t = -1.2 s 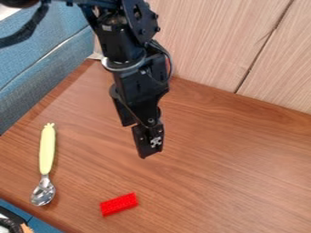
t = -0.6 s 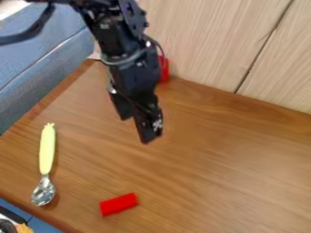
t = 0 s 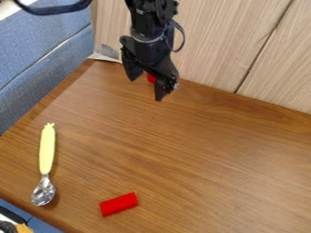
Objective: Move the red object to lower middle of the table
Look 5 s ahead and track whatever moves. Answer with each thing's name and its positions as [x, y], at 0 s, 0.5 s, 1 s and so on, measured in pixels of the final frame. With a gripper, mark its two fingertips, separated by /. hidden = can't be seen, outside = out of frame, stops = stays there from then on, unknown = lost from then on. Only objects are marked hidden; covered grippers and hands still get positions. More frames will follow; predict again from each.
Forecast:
red cylinder: [158, 70] [158, 70] [158, 70] [160, 70] [162, 73] [160, 76] [148, 78] [128, 123] [116, 167] [124, 170] [125, 171]
black gripper: [132, 80]/[158, 100] [130, 70]/[157, 85] [136, 71]/[163, 82] [144, 73]/[171, 82] [147, 77]/[172, 85] [145, 80]/[168, 88] [132, 81]/[158, 91] [112, 123]/[135, 141] [99, 162]/[120, 186] [104, 165]/[129, 190] [104, 158]/[129, 185]

